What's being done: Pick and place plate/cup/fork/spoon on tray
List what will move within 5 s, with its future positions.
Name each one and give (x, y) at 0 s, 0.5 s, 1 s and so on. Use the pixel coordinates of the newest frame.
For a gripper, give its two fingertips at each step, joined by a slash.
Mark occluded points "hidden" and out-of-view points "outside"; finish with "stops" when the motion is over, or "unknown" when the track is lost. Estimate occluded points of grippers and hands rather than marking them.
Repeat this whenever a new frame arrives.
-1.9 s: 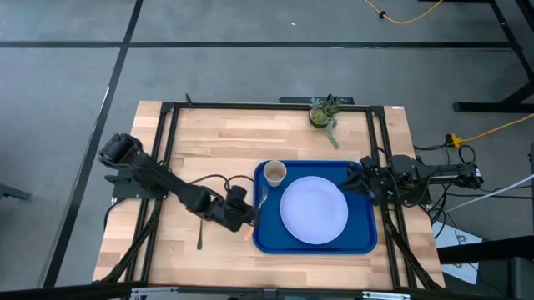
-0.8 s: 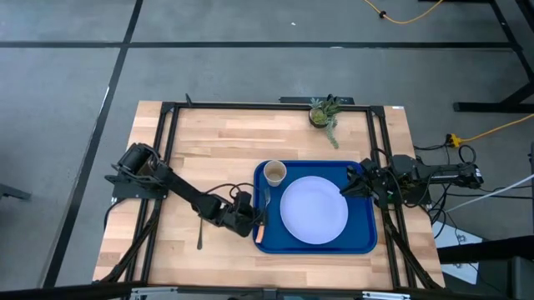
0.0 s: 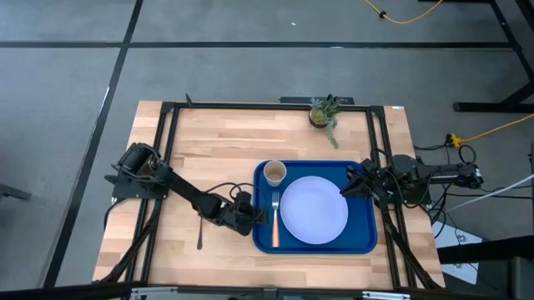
left gripper: (259, 224)/(269, 223) (258, 231)/(267, 225) (235, 231)/(246, 227) (213, 231)/(225, 229) (194, 231)/(208, 231) (194, 230)/(207, 230) (194, 229)/(207, 229) (197, 228)/(205, 228) stops

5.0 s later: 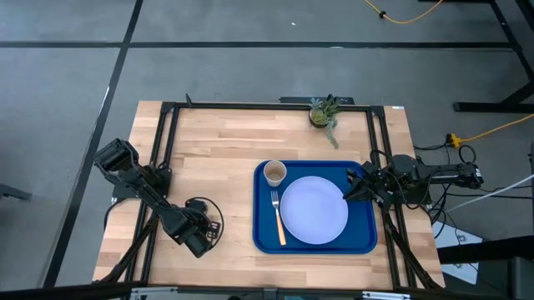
left gripper: (199, 228)/(203, 228) (219, 227)/(223, 227) (259, 220)/(263, 220) (267, 221)/(271, 221) (262, 220)/(267, 220) (263, 219)/(272, 219) (264, 220)/(274, 220) (255, 225)/(264, 223) (240, 223)/(244, 216) (237, 205)/(238, 200) (229, 190)/(230, 186)
right gripper: (343, 197)/(345, 199) (343, 197)/(345, 199) (343, 197)/(345, 199) (343, 197)/(345, 199) (343, 197)/(345, 200) (344, 197)/(345, 200) (344, 197)/(345, 200) (344, 198)/(345, 201) (340, 190)/(342, 193) (337, 173)/(339, 177) (336, 177)/(338, 182)

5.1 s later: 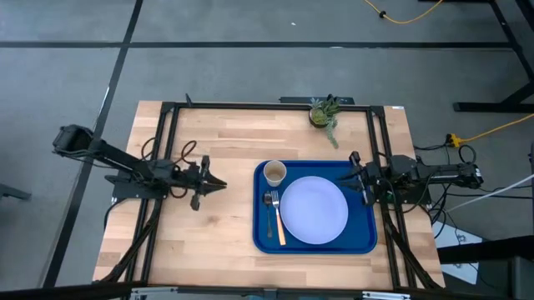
left gripper: (227, 187)/(228, 183) (226, 190)/(227, 187) (226, 189)/(226, 187) (225, 190)/(225, 187) (221, 187)/(222, 184) (217, 183)/(218, 180) (214, 179)/(214, 177) (213, 170)/(213, 167) stops

